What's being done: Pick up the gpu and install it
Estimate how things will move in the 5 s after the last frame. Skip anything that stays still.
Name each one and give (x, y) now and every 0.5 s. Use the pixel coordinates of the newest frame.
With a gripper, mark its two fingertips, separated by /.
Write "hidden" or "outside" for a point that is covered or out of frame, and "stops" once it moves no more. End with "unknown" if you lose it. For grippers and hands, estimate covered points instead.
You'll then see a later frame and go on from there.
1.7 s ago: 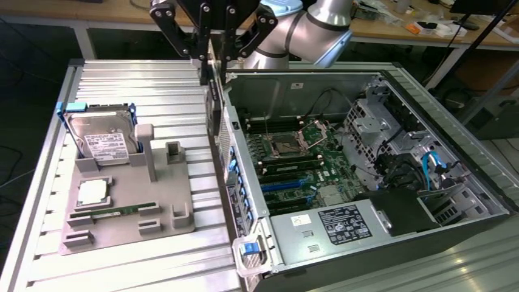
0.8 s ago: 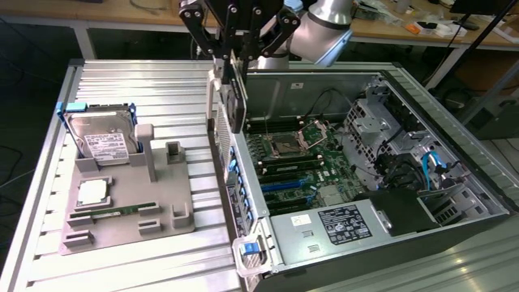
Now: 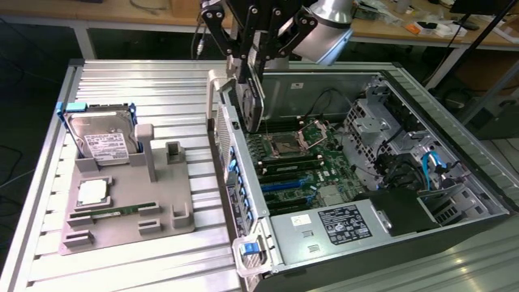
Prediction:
graphics card with black fan: (251, 89) (261, 89) (270, 88) (281, 88) (289, 87) (298, 87) (306, 87) (314, 86) (321, 86) (329, 85) (335, 85)
gripper: (256, 79)/(243, 79) (265, 79)/(253, 79) (274, 78)/(262, 78) (283, 78)/(272, 78) (292, 78)/(281, 78) (301, 77)/(290, 77) (309, 77)/(298, 77) (318, 76)/(307, 76) (326, 76)/(316, 76) (334, 76)/(324, 76) (342, 75)/(331, 75)

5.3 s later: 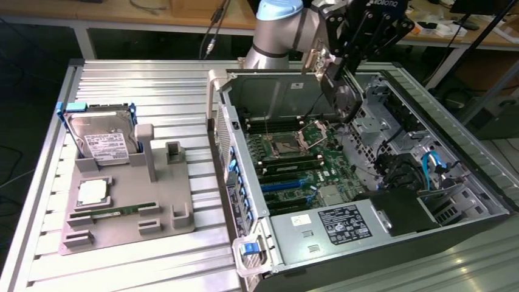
gripper: (346, 75)/(336, 75) (353, 75)/(344, 75) (355, 75)/(345, 75) (356, 75)/(346, 75) (356, 75)/(346, 75) (356, 75)/(347, 75) (356, 74)/(347, 75) (355, 75)/(346, 76) stops

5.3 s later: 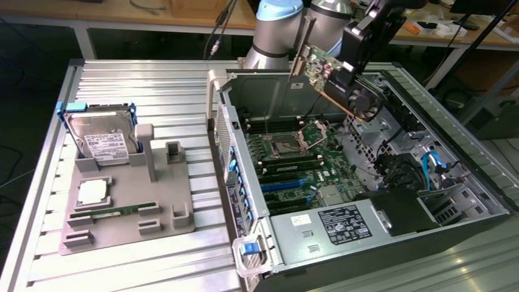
graphics card with black fan: (340, 82) (338, 82) (336, 83) (334, 83) (333, 84) (331, 84) (330, 85) (329, 87) (328, 88) (327, 89) (326, 92)
gripper: (351, 77)/(345, 80) (349, 78)/(345, 82) (348, 78)/(344, 83) (347, 78)/(343, 83) (346, 78)/(343, 84) (344, 79)/(343, 85) (343, 80)/(343, 86) (342, 80)/(342, 87) (341, 81)/(343, 88) stops

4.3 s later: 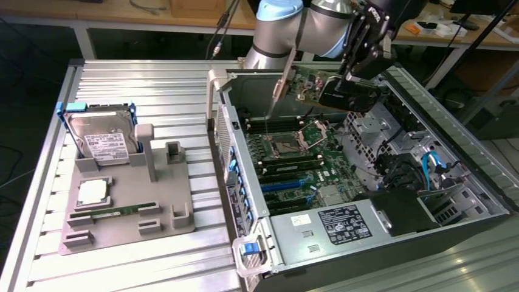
graphics card with black fan: (328, 88) (327, 91) (326, 94) (326, 97) (327, 100) (326, 104) (324, 110) (322, 115) (320, 119) (315, 122) (312, 125)
gripper: (340, 81)/(343, 88) (339, 83)/(343, 90) (338, 85)/(342, 93) (337, 88)/(342, 96) (341, 89)/(345, 97) (337, 94)/(341, 101) (334, 100)/(338, 108) (333, 106)/(337, 113) (331, 109)/(335, 116) (325, 110)/(329, 118) (323, 115)/(326, 123)

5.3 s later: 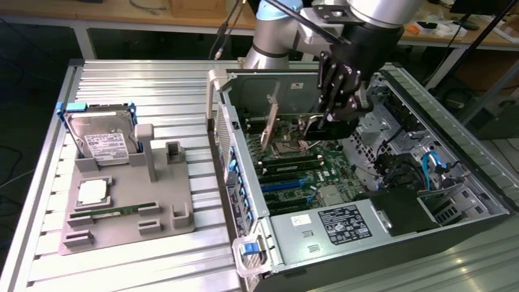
graphics card with black fan: (310, 127) (308, 132) (307, 137) (306, 141) (304, 145) (303, 149) (301, 153) stops
gripper: (321, 118)/(324, 126) (319, 122)/(322, 130) (320, 128)/(324, 136) (320, 133)/(323, 141) (316, 137)/(319, 145) (312, 141)/(315, 149) (309, 145)/(312, 152) (307, 148)/(310, 155) stops

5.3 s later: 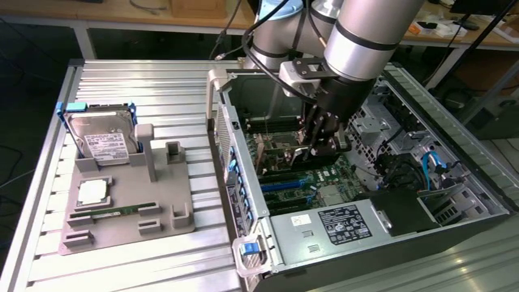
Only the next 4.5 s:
graphics card with black fan: (298, 156) (297, 158) (295, 160) (294, 162) (292, 165) (291, 167) (289, 170) (288, 170) stops
gripper: (306, 149)/(309, 157) (305, 150)/(309, 158) (304, 154)/(307, 161) (302, 156)/(305, 164) (302, 158)/(305, 165) (301, 160)/(304, 167) (299, 162)/(302, 170) (297, 164)/(300, 171) stops

